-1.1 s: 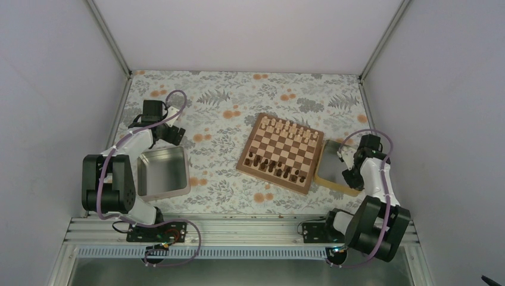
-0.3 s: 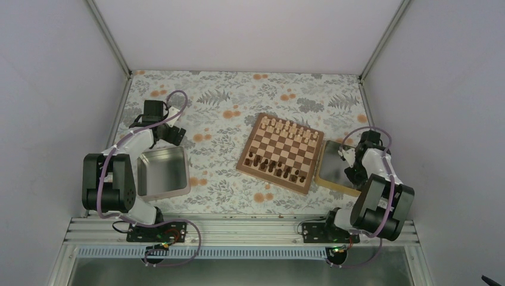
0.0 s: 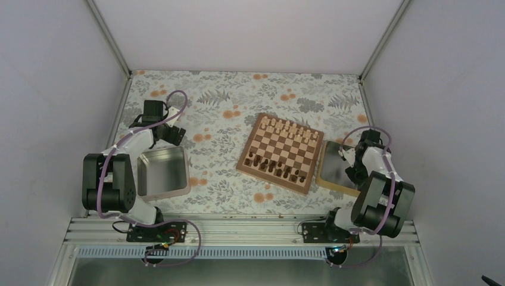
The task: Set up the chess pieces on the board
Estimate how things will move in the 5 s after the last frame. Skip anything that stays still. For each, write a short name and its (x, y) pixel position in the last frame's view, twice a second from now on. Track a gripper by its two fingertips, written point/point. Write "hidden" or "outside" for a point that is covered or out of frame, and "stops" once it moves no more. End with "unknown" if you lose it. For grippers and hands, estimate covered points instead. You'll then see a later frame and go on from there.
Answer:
robot's right gripper: (358, 181)/(364, 178) (360, 183)/(366, 180) (360, 184)/(365, 181) (360, 185)/(364, 182) (363, 179)/(365, 178) (346, 162)/(347, 160) (312, 156)/(313, 155) (302, 164)/(303, 162) (306, 171)/(307, 169) (305, 171)/(307, 168) (304, 166)/(308, 160)

